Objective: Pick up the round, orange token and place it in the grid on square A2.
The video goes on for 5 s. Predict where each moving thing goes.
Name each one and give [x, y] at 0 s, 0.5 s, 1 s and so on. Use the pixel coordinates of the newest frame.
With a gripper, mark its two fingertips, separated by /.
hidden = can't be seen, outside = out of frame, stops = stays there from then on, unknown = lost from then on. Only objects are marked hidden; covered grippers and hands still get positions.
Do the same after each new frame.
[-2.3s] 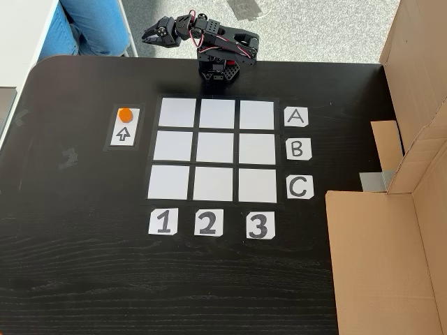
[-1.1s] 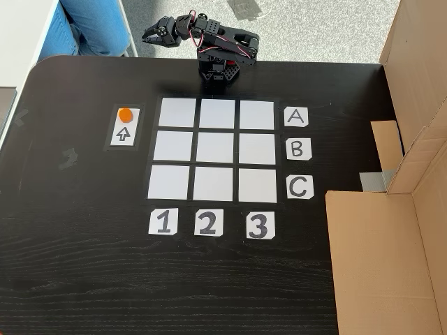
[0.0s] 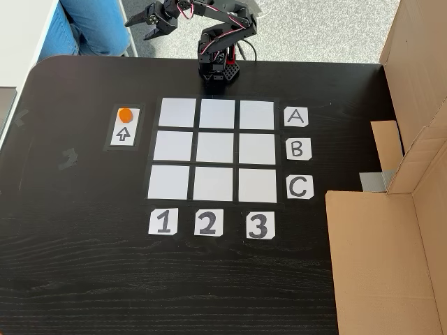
round orange token: [125, 115] [125, 115] [125, 115] [125, 115] [125, 115] [125, 115] [127, 115] [120, 106] [116, 90] [126, 82] [140, 77]
gripper: [142, 39]/[128, 30] [128, 40]/[110, 33] [126, 61]/[104, 60] [130, 86]/[109, 91] [135, 104]/[115, 112] [136, 111]/[116, 118] [136, 114]/[120, 120] [128, 109]/[120, 111] [119, 91]/[112, 92] [127, 80]/[122, 84] [140, 77]/[141, 82]

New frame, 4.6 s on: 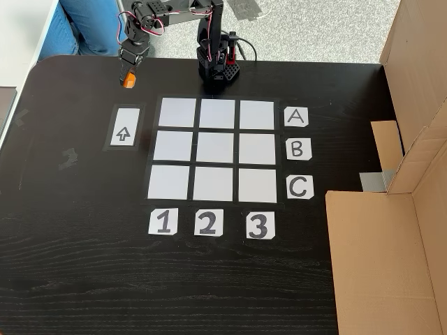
round orange token: [129, 80] [143, 77] [164, 83] [186, 90] [202, 99] [209, 106] [211, 108] stops
gripper: [130, 80]/[126, 84] [141, 76]/[142, 82] [156, 78]/[161, 83] [182, 92]/[190, 96] [199, 102]/[207, 104] [204, 108]/[212, 109] [207, 111]/[215, 112] [207, 112]/[215, 113] [207, 112]/[223, 115] [188, 120]/[203, 126] [143, 89]/[153, 92]

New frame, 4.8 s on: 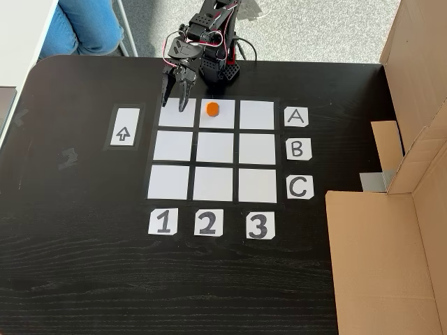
gripper: [165, 109]/[177, 114] [118, 57]/[122, 54] [111, 10]/outside [123, 3]/outside [136, 20]/[136, 19] [140, 33]/[140, 33] [142, 37]/[141, 37] stops

